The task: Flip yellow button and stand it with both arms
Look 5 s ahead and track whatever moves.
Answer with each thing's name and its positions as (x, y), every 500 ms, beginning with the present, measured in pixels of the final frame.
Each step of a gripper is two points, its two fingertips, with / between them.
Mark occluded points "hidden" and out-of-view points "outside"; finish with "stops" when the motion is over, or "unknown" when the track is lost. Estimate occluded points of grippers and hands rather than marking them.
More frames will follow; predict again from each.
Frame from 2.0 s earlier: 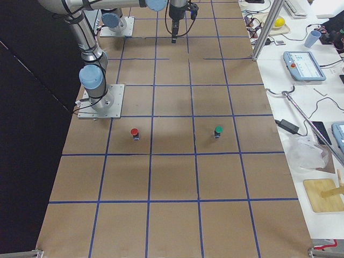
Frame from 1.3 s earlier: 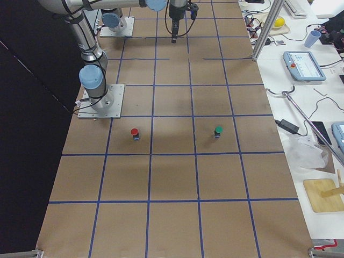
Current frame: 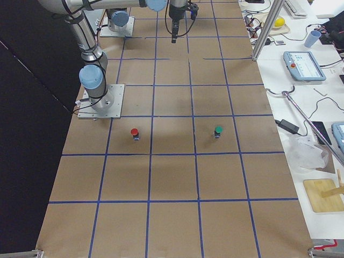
robot's left gripper: outside outside (183, 1)/(177, 5) (184, 3)/(177, 8) (183, 3)/(177, 7) (182, 4)/(176, 8) (180, 6)/(177, 8) (180, 6)/(178, 7) (186, 10)/(184, 11) (190, 16)/(187, 16) (189, 13)/(188, 11)
robot's right gripper: (175, 32)/(174, 43) (175, 32)/(174, 43) (175, 32)/(174, 43) (175, 32)/(174, 43) (175, 33)/(174, 43) (175, 33)/(174, 43) (175, 33)/(174, 43) (175, 33)/(174, 43) (176, 34)/(175, 44) (178, 39)/(179, 49) (179, 43)/(180, 56)

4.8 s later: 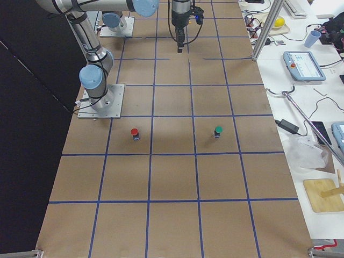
robot's left gripper: (189, 15)/(187, 14) (187, 10)/(186, 6) (180, 9)/(180, 5) (175, 7)/(175, 1) (176, 6)/(176, 1) (176, 6)/(176, 0) (175, 4)/outside stops
robot's right gripper: (178, 42)/(180, 53) (180, 47)/(178, 63) (179, 53)/(171, 71) (182, 37)/(171, 53) (187, 16)/(177, 33) (184, 10)/(177, 27) (180, 5)/(173, 22) outside/(171, 17) outside/(175, 13) outside/(174, 12) outside/(172, 12)

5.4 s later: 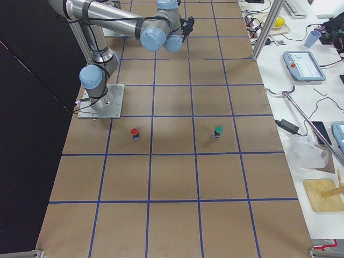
yellow push button: hidden hidden hidden hidden hidden hidden hidden hidden (173, 105) (175, 118) (177, 130)
robot's left gripper: (175, 2)/outside (175, 2)/outside (175, 2)/outside (175, 5)/outside (177, 7)/outside (189, 7)/outside (191, 17)/(194, 9) (189, 18)/(193, 16) (187, 14)/(190, 16) outside/(188, 5) outside
robot's right gripper: outside/(171, 12) outside/(170, 10) outside/(171, 7) outside/(170, 6) outside/(169, 5) (160, 10)/(159, 18) (158, 45)/(159, 52) (164, 81)/(166, 87) (170, 105)/(176, 109) (173, 127)/(180, 129) (174, 130)/(181, 131)

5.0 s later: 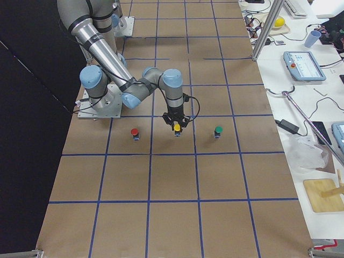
robot's right gripper: (174, 130)/(181, 132) (174, 130)/(181, 131) (173, 130)/(180, 132) (171, 131)/(178, 132) (165, 129)/(176, 133) (168, 124)/(183, 129) (173, 99)/(188, 109) (186, 73)/(195, 86) (192, 49)/(196, 62) (188, 33)/(190, 44) (188, 29)/(188, 39)

